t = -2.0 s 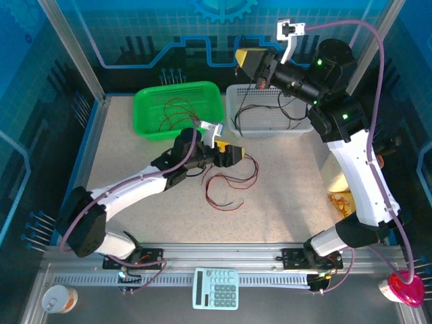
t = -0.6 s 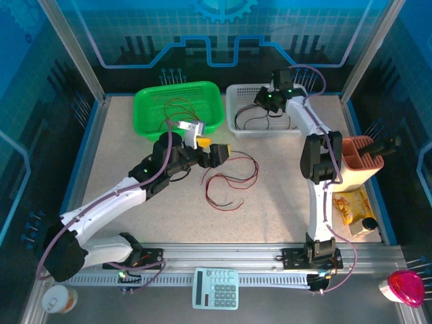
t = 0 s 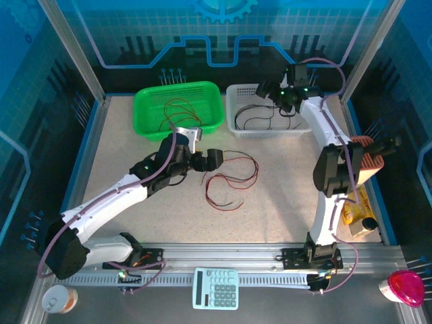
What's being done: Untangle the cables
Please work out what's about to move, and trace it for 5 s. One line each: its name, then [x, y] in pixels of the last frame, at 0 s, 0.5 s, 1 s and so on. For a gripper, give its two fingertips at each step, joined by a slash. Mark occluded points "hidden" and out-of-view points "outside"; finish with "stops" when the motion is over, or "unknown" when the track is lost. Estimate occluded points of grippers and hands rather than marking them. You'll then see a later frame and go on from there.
red cable: [231, 184] [231, 184] [231, 184] [231, 184] [231, 184] [231, 184] [231, 183] [232, 179] [237, 166] [245, 153] [250, 132]
robot's left gripper: [199, 152]/[221, 154] [191, 163]/[212, 164] [223, 187]/[236, 193] [244, 200]/[253, 206] [240, 203]/[247, 208] [240, 203]/[246, 208] [241, 204]/[242, 205] [245, 181]/[245, 181] [243, 144]/[243, 144] [258, 108]/[258, 108] [263, 76]/[263, 76]
robot's right gripper: [259, 93]/[276, 103] [239, 126]/[256, 129] [265, 170]/[282, 174] [284, 168]/[300, 177] [283, 169]/[298, 178] [282, 169]/[297, 178] [282, 169]/[296, 178] [275, 164]/[289, 171] [244, 172]/[255, 168] [234, 163]/[247, 157] [235, 154]/[248, 150]

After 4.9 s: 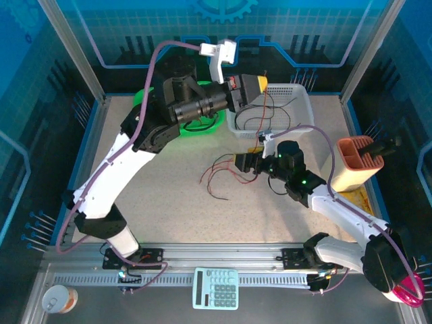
red cable: [250, 138] [251, 108] [195, 86] [184, 80] [184, 96] [184, 112] [184, 116] stops
robot's left gripper: [264, 81]/[264, 81] [238, 53]/[239, 53] [181, 5]/[181, 5] [175, 3]/[175, 3] [174, 49]/[174, 49] [170, 97]/[171, 97] [167, 105]/[186, 107] [164, 81]/[188, 78] [168, 107]/[190, 102] [167, 156]/[187, 150] [167, 159]/[187, 152]
robot's right gripper: [235, 155]/[248, 151] [238, 153]/[250, 150] [239, 154]/[255, 151] [241, 158]/[258, 155] [241, 158]/[258, 155] [243, 161]/[260, 158] [240, 166]/[257, 162] [235, 171]/[252, 166] [233, 178]/[250, 173] [220, 207]/[233, 203] [220, 206]/[229, 204]

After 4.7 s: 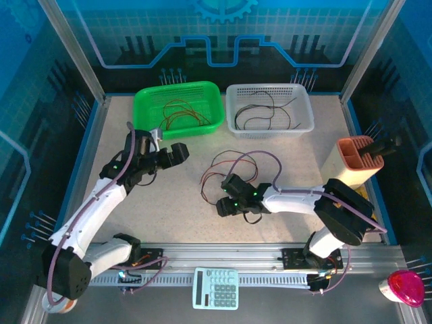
black cable: [227, 176] [227, 176] [227, 176] [227, 176] [228, 173] [232, 168] [234, 164] [235, 164] [236, 159] [235, 151] [238, 140]
robot's left gripper: [166, 158]/[186, 151] [168, 160]/[188, 153] [169, 159]/[189, 152] [170, 159]/[189, 153] [172, 160]/[192, 154] [189, 164]/[204, 166] [210, 165]/[222, 172] [223, 166]/[223, 166] [226, 160]/[226, 160] [226, 157]/[231, 160] [229, 152]/[237, 157]
robot's right gripper: [221, 209]/[233, 206] [219, 205]/[228, 203] [214, 199]/[219, 198] [216, 199]/[217, 199] [212, 184]/[213, 183] [219, 143]/[219, 143] [220, 144]/[221, 144] [220, 143]/[227, 142] [222, 144]/[236, 143] [220, 129]/[221, 129] [229, 96]/[229, 96]

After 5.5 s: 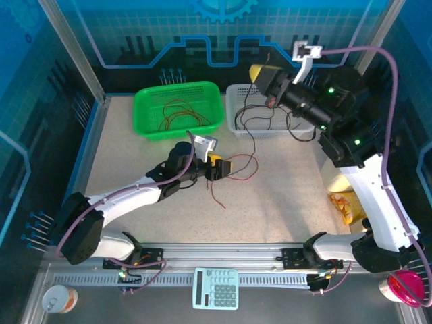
black cable: [246, 127] [277, 111] [268, 78] [265, 91] [261, 105] [262, 114] [264, 117] stops
robot's left gripper: [221, 159]/[232, 164] [219, 155]/[231, 161] [215, 152]/[229, 158] [210, 150]/[224, 156] [208, 149]/[222, 155] [207, 149]/[222, 155] [205, 149]/[221, 154] [203, 150]/[219, 155] [193, 166]/[211, 168] [198, 170]/[211, 172] [205, 172]/[215, 175]
robot's right gripper: [252, 69]/[253, 69] [294, 9]/[294, 9] outside outside [254, 66]/[255, 66] [248, 107]/[248, 107] [242, 115]/[259, 118] [239, 92]/[257, 96] [233, 140]/[251, 140] [240, 167]/[259, 167] [241, 171]/[259, 172]

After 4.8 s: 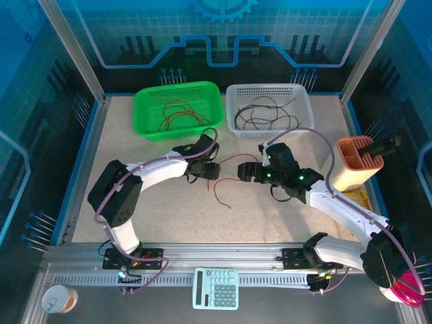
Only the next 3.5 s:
red cable: [233, 176] [233, 176] [232, 175] [221, 98] [209, 88] [197, 104] [192, 110] [191, 112]
robot's left gripper: [203, 171]/[214, 173] [207, 174]/[215, 176] [211, 173]/[211, 173] [215, 85]/[216, 85] [175, 59]/[176, 59] [170, 110]/[177, 110] [132, 115]/[157, 111] [133, 161]/[157, 159]
robot's right gripper: [241, 170]/[259, 170] [243, 170]/[262, 170] [243, 164]/[262, 165] [244, 160]/[263, 160] [251, 150]/[270, 151] [269, 151]/[293, 153] [293, 160]/[320, 164] [283, 164]/[307, 163]

